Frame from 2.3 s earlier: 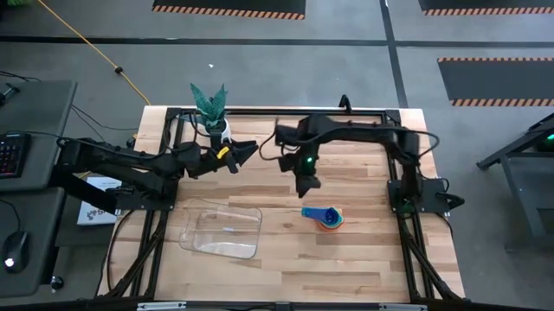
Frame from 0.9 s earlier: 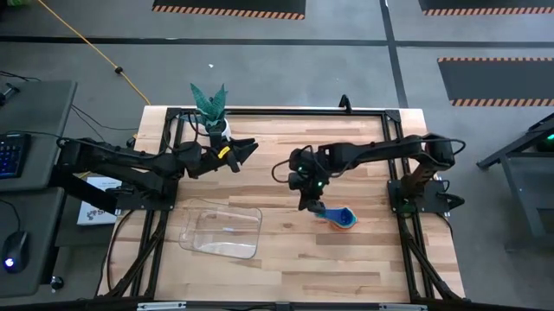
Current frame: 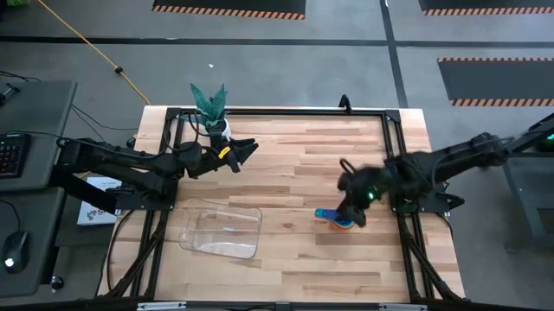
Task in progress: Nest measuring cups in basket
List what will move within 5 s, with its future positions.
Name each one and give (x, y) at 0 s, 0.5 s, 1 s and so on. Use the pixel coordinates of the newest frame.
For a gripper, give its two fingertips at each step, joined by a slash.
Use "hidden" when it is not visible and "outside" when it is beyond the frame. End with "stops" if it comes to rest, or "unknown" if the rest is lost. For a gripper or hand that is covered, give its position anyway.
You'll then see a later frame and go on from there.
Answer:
robot's right gripper: (335, 219)/(336, 212) (329, 224)/(333, 212) (328, 227)/(332, 215) (329, 221)/(333, 203) (331, 225)/(334, 208) (327, 227)/(330, 210) (328, 224)/(330, 212) stops

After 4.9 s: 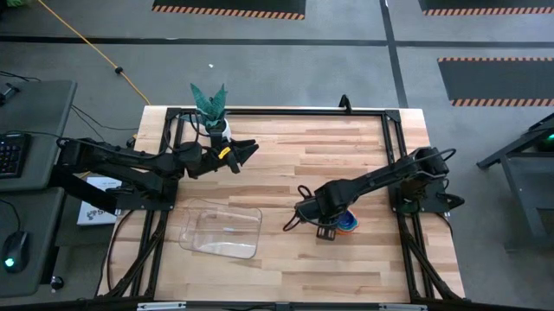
robot's right gripper: (327, 221)/(329, 212) (330, 224)/(333, 210) (353, 223)/(359, 215) (356, 247)/(356, 247) (336, 234)/(336, 234) (319, 231)/(319, 231) (329, 194)/(332, 191) (333, 179)/(337, 173) (333, 171)/(337, 166) (327, 187)/(330, 176) (330, 202)/(330, 197)

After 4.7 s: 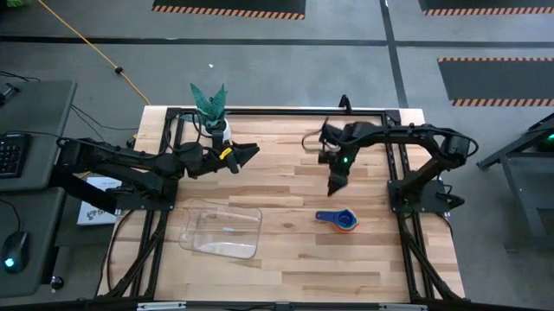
stack of colorful measuring cups: (340, 219) (340, 219) (340, 219) (342, 219) (348, 219) (348, 219) (349, 220) (352, 223) stops
robot's right gripper: (327, 194)/(328, 186) (334, 208)/(333, 204) (333, 219)/(330, 215) (329, 218)/(330, 209) (330, 219)/(330, 212) (331, 220)/(333, 215) (339, 224)/(340, 219) (343, 233)/(343, 226) (343, 235)/(343, 227) (344, 234)/(344, 232) (346, 236)/(346, 235)

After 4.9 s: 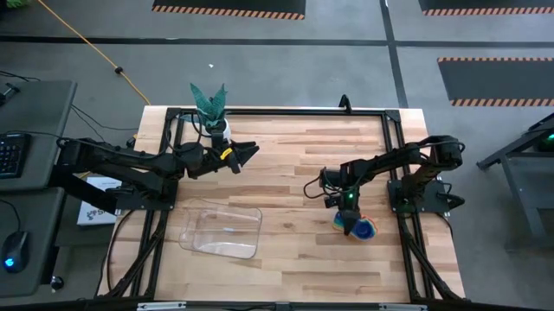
stack of colorful measuring cups: (357, 226) (331, 223) (277, 222) (234, 225) (252, 223) (293, 222) (282, 218) (306, 221) (330, 225) (338, 229) (322, 235)
clear plastic basket: (221, 229) (221, 229) (221, 229) (221, 229) (236, 231) (286, 232) (291, 233) stops
robot's left gripper: (256, 144)/(259, 148) (255, 137)/(256, 139) (240, 119)/(240, 126) (217, 102)/(216, 110) (223, 116)/(224, 126) (223, 115)/(224, 124) (222, 112)/(224, 121) (222, 113)/(224, 122) (222, 112)/(224, 121) (220, 108)/(223, 116) (220, 108)/(223, 115)
robot's right gripper: (346, 236)/(346, 235) (324, 232)/(323, 231) (258, 228)/(257, 227) (225, 232)/(224, 231) (239, 231)/(239, 229) (285, 234)/(284, 233) (273, 229)/(273, 228) (300, 259)/(299, 257) (304, 248)/(303, 247) (320, 236)/(318, 235) (301, 243)/(299, 242)

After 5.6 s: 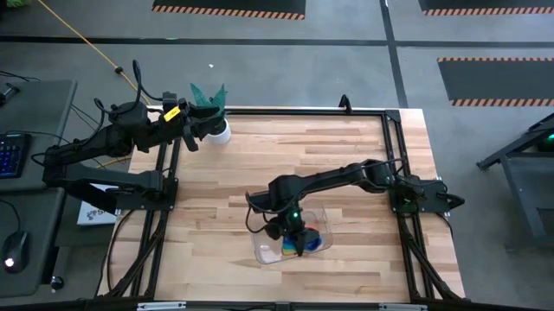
stack of colorful measuring cups: (303, 241) (310, 242) (316, 243) (316, 245) (313, 248) (310, 249) (308, 248) (307, 248) (305, 246) stops
robot's right gripper: (301, 256)/(298, 255) (307, 255)/(305, 254) (312, 259)/(309, 257) (311, 261)/(307, 256) (306, 262)/(303, 257) (303, 263)/(299, 258) (302, 264)/(298, 259) (305, 266)/(296, 256) (304, 265)/(295, 253) (294, 255)/(285, 242) (293, 253)/(283, 239)

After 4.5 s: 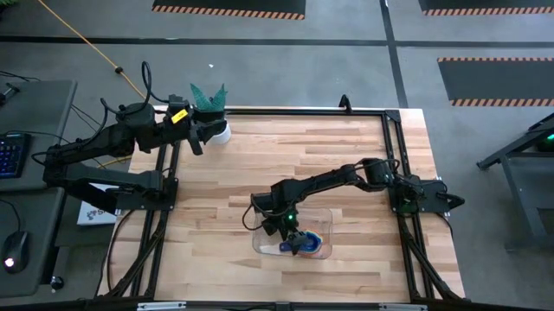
robot's left gripper: (223, 112)/(227, 120) (223, 112)/(227, 120) (223, 112)/(227, 120) (223, 112)/(227, 120) (229, 116)/(233, 125) (233, 125)/(234, 136) (217, 155)/(217, 156) (206, 163)/(206, 163) (213, 167)/(213, 167) stops
robot's right gripper: (294, 255)/(285, 242) (293, 253)/(283, 239) (308, 228)/(295, 214) (315, 164)/(318, 151) (329, 133)/(329, 125) (321, 138)/(320, 128) (317, 141)/(317, 141) (316, 152)/(316, 152) (321, 172)/(321, 171) (355, 177)/(355, 177) (354, 179)/(354, 179)

